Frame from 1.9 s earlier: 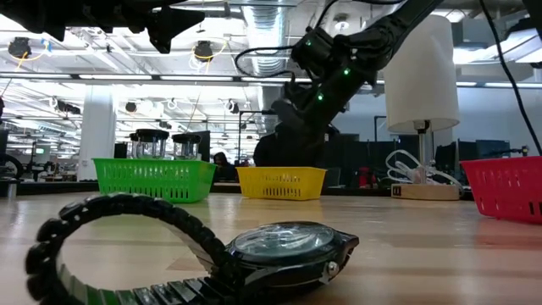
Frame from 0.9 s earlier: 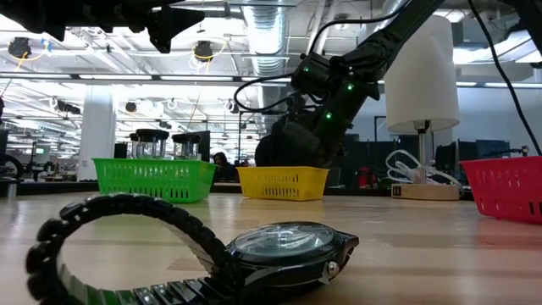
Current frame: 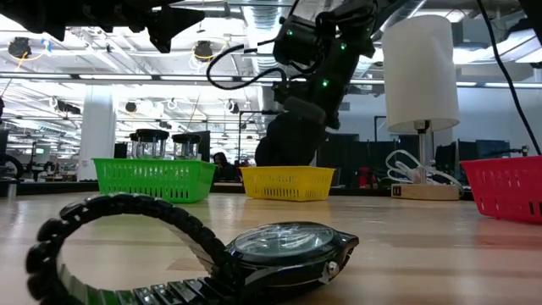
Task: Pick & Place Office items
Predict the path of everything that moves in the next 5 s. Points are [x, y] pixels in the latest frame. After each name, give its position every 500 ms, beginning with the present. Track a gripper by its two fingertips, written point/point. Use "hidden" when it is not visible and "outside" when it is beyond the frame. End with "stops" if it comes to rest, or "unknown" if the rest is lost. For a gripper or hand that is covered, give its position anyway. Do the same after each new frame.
robot's left gripper: [204, 13]/outside [204, 14]/outside [204, 14]/outside [201, 6]/outside outside [203, 5]/outside [240, 11]/outside outside outside outside outside
robot's right gripper: [297, 164]/[297, 164] [313, 167]/[313, 167] [310, 120]/[310, 120] [368, 107]/[368, 107] [382, 57]/[382, 57] [370, 65]/[370, 65] [359, 71]/[359, 71] [361, 74]/[361, 74] [361, 75]/[361, 75] [334, 43]/[334, 43] [323, 23]/[323, 23]

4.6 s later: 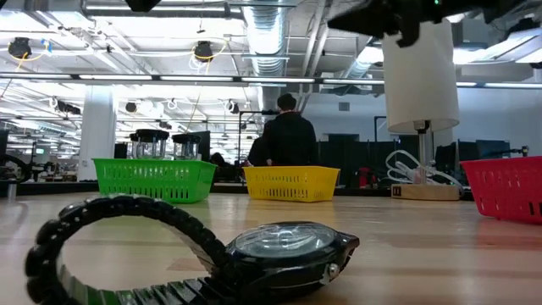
black wristwatch: [192, 252] [192, 252] [192, 252] [192, 252] [192, 252] [192, 252] [192, 252] [192, 252] [202, 252] [226, 250] [254, 248]
robot's left gripper: outside outside outside outside [150, 56]/outside [150, 179]/[56, 49] [154, 215]/[84, 141] [198, 216]/[171, 146] [180, 250]/[131, 198] [194, 250]/[138, 255] [194, 249]/[173, 255]
robot's right gripper: [328, 27]/[328, 27] [323, 25]/[323, 25] [323, 31]/[323, 31] [324, 35]/[324, 35] [329, 31]/[329, 31] outside stops

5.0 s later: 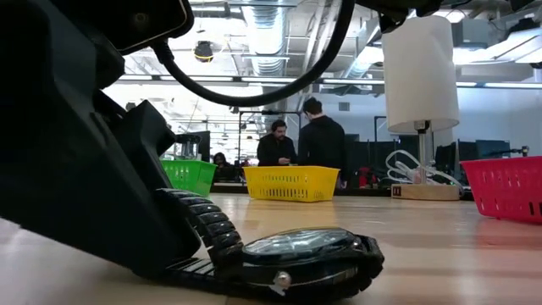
black wristwatch: [254, 248] [257, 244] [219, 144] [196, 66] [207, 39] [218, 31] [221, 32] [228, 35] [239, 38] [243, 38] [244, 37]
robot's left gripper: [194, 249]/[173, 255] [185, 249]/[169, 253] [177, 121]/[157, 104] [173, 40]/[164, 27] outside [205, 2]/outside [205, 2]/outside [208, 1]/outside [224, 18]/[228, 10] [231, 11]/[236, 1] [231, 9]/outside
robot's right gripper: outside outside outside [350, 7]/[350, 7] [295, 51]/[293, 57] [255, 51]/[250, 55] [248, 36]/[248, 49] [251, 30]/[251, 50] [236, 5]/[244, 28] [235, 26]/[244, 44] [234, 24]/[243, 38]

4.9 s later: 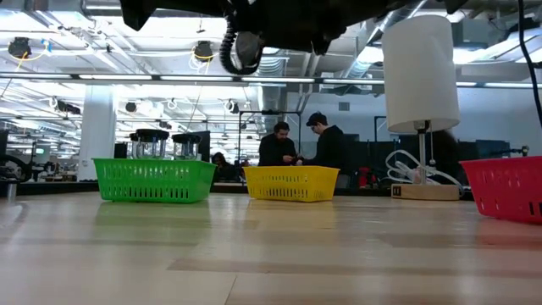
black wristwatch: [241, 40] [255, 26] [257, 32] [255, 37] [265, 72] [286, 113] [296, 133] [297, 143] [302, 149] [304, 158] [301, 173]
robot's left gripper: [231, 9]/outside [232, 8]/outside [231, 10]/outside [229, 14]/outside [230, 13]/outside [230, 10]/outside [235, 12]/outside [239, 17]/[245, 5] stops
robot's right gripper: [236, 32]/[245, 45] [235, 18]/[237, 23] [233, 15]/[236, 20] [235, 18]/[237, 22] [252, 64]/[255, 65] [277, 104]/[280, 103] [291, 123]/[293, 122] [292, 138]/[294, 137] [295, 142]/[298, 141] [303, 149]/[307, 148] [297, 151]/[309, 147]

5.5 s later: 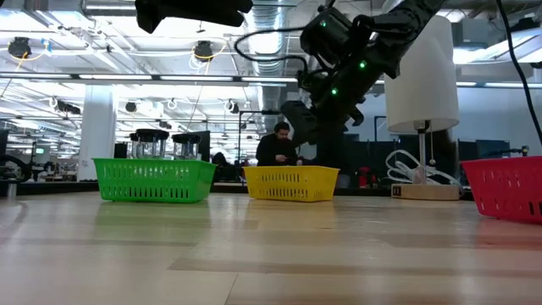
black wristwatch: [298, 188] [298, 188] [299, 188] [300, 188] [301, 188] [301, 188] [285, 188] stops
yellow plastic basket: [291, 183] [291, 183] [292, 183] [293, 184] [294, 184] [294, 184] [279, 183] stops
robot's left gripper: [241, 20]/[247, 9] [241, 20]/[247, 9] [241, 20]/[247, 9] [241, 20]/[247, 9] [242, 18]/[248, 8] [242, 18]/[248, 7] [242, 18]/[248, 7] [242, 18]/[248, 8] outside outside outside
robot's right gripper: [291, 146]/[308, 144] [307, 164]/[319, 160] [311, 165]/[313, 165] [311, 175]/[311, 175] [297, 176]/[297, 176] [281, 149]/[281, 149] [281, 178]/[281, 178] [290, 130]/[290, 130] [312, 53]/[312, 53] outside outside

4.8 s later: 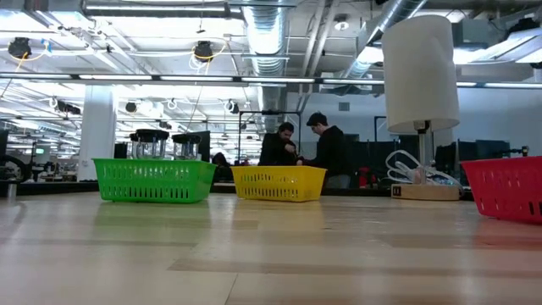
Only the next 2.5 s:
robot's left gripper: outside outside outside outside [153, 31]/[153, 31] [139, 32]/[139, 32]
robot's right gripper: outside outside outside [419, 10]/[419, 10] [426, 33]/[426, 33] [446, 48]/[446, 48]

